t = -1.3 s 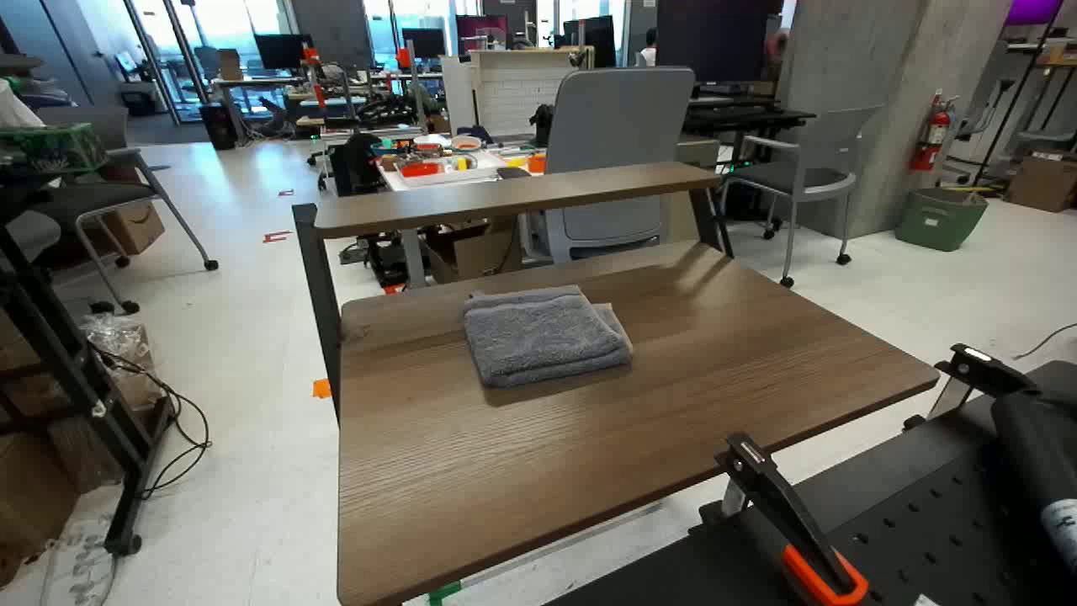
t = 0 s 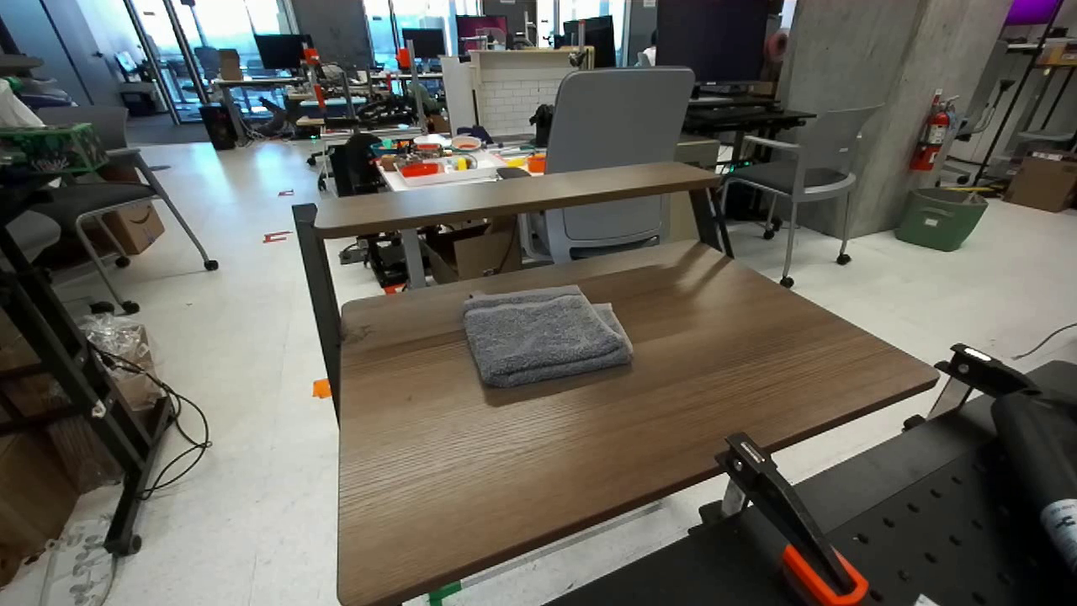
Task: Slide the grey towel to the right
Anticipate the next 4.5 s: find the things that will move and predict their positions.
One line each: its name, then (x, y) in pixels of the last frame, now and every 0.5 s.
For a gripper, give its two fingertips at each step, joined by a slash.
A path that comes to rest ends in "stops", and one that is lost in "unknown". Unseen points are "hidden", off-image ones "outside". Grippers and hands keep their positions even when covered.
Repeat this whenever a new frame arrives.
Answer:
grey folded towel: (545, 337) (545, 337) (545, 337) (545, 337) (545, 337) (545, 337) (547, 337) (564, 330) (618, 315) (683, 308)
gripper: outside outside (810, 109)/(731, 102) (677, 216)/(603, 222) (598, 273)/(529, 288) (567, 313)/(502, 330) (577, 328)/(515, 345) (597, 337)/(538, 354) (653, 323)/(596, 335) (715, 323)/(656, 326)

